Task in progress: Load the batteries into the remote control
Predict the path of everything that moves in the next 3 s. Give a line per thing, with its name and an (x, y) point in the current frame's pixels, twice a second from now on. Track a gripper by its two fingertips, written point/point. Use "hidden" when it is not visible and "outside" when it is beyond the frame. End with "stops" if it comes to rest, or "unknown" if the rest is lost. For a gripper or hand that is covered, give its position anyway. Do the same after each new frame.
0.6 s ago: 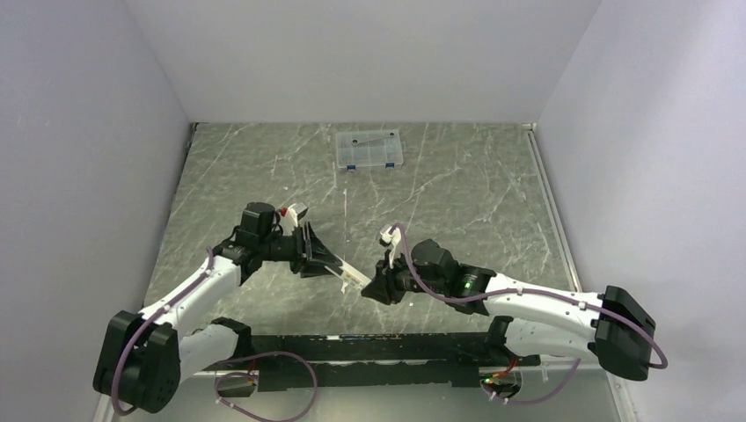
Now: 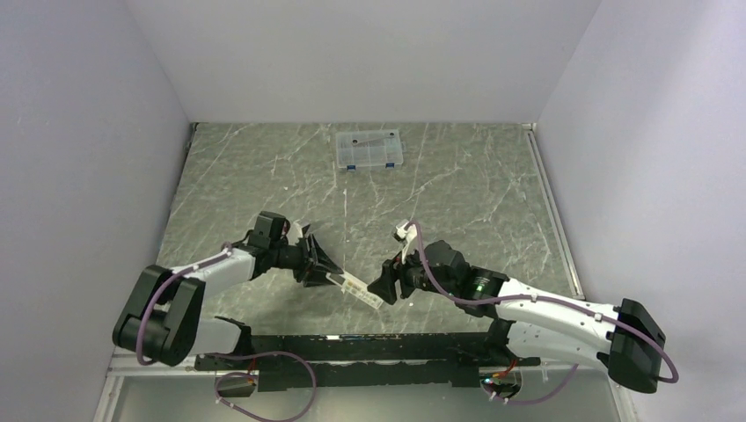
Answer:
robot's left gripper: (336, 280)/(342, 272) (338, 283)/(345, 274) (340, 278)/(346, 269) (341, 274)/(349, 264) (337, 274)/(352, 258) (331, 262)/(351, 245) (308, 243)/(335, 232)
robot's right gripper: (368, 287)/(382, 273) (375, 287)/(390, 274) (379, 288)/(396, 276) (382, 285)/(399, 273) (385, 286)/(403, 274) (390, 278)/(412, 265) (407, 251)/(440, 242)

